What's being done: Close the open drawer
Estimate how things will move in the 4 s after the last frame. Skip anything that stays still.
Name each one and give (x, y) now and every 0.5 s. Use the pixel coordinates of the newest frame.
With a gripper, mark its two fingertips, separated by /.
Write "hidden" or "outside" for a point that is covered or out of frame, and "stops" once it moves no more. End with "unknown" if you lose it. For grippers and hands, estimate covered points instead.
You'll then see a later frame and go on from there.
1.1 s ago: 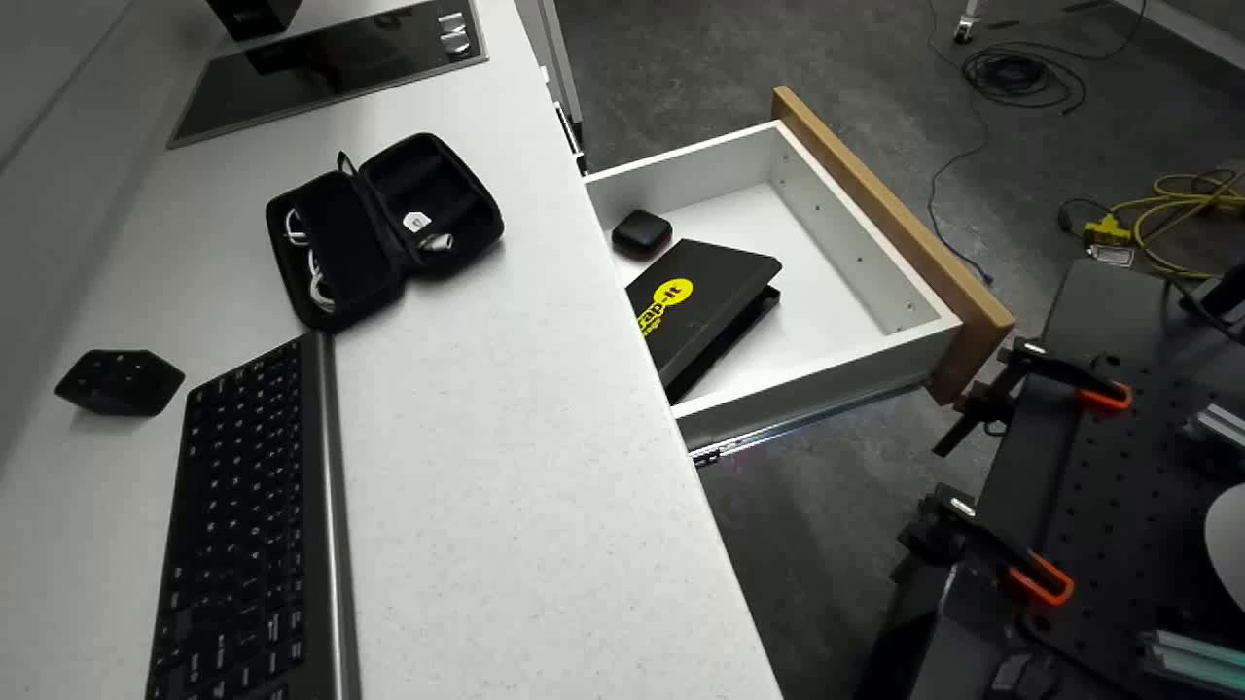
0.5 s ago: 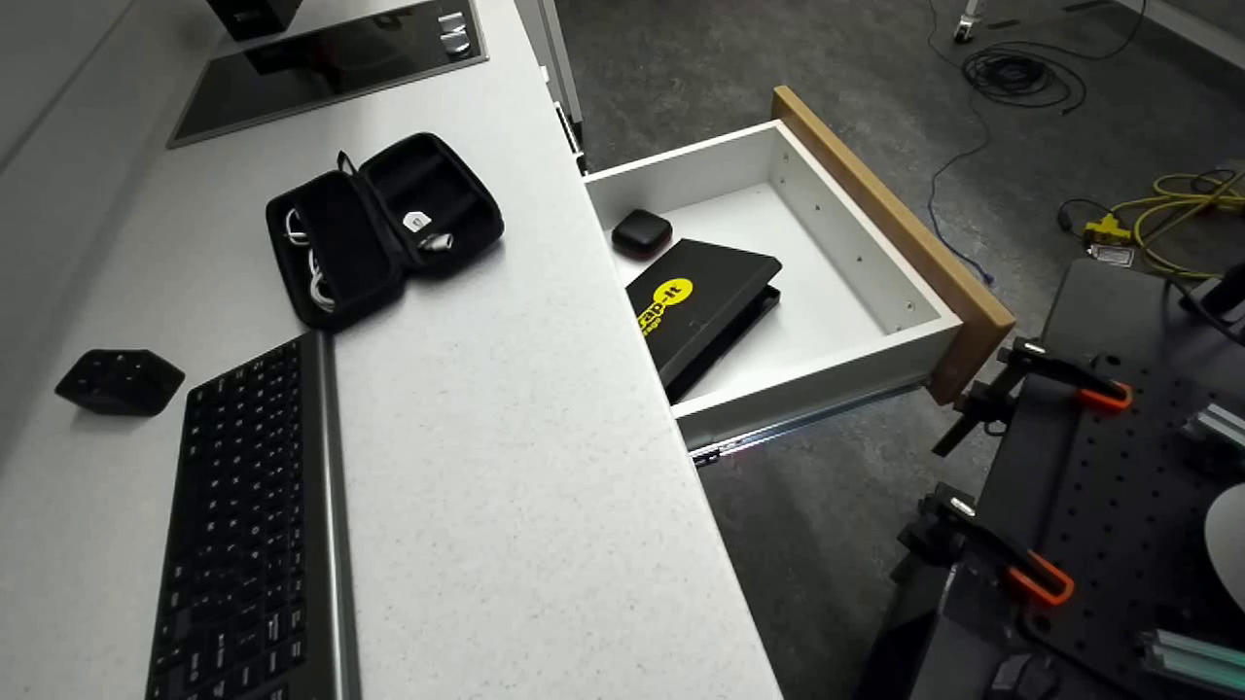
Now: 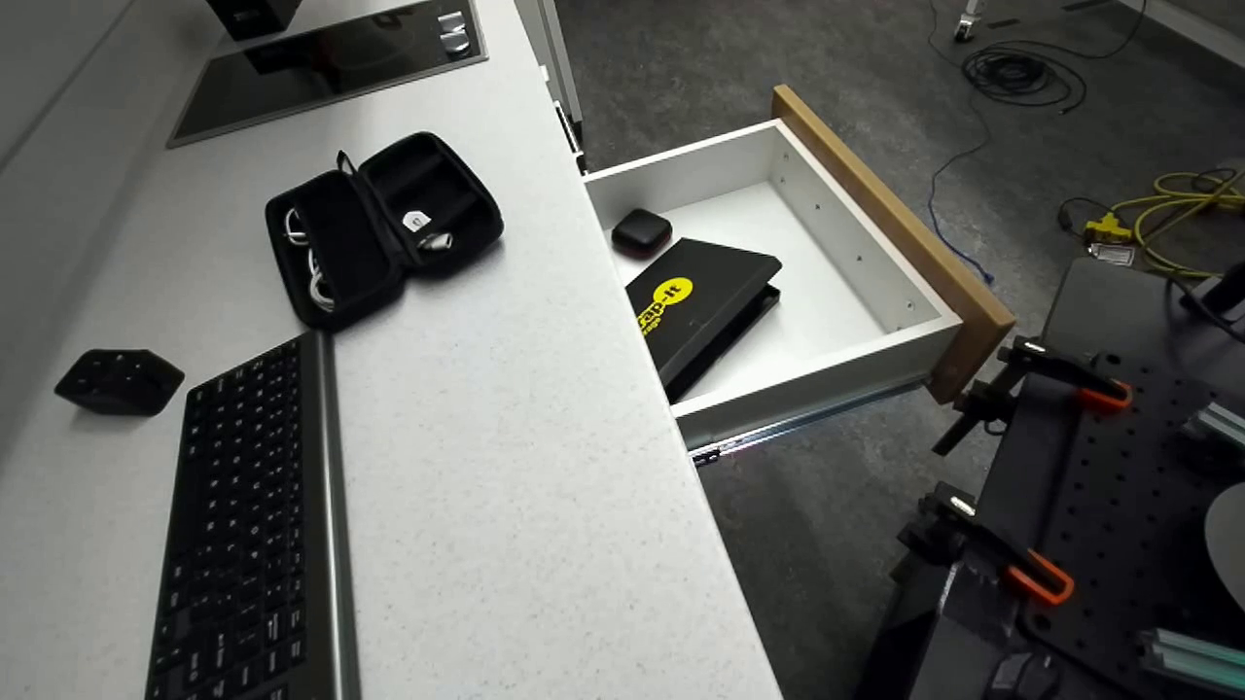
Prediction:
white drawer with wooden front: (782, 272) (782, 272) (782, 272) (782, 272) (782, 272) (759, 279) (720, 290) (612, 320) (531, 342)
black box with yellow logo: (691, 317) (691, 317) (691, 317) (691, 317) (691, 317) (667, 324) (644, 331) hidden hidden
small black earbud case: (642, 233) (642, 233) (642, 233) (642, 233) (642, 233) (623, 239) (603, 245) hidden hidden
black robot gripper: outside (943, 68)/(1017, 35) (928, 78)/(1006, 45) (928, 119)/(1007, 86) (894, 157)/(970, 129) (849, 181)/(922, 156) (797, 206)/(866, 182) (709, 245)/(772, 219) (646, 278)/(702, 249)

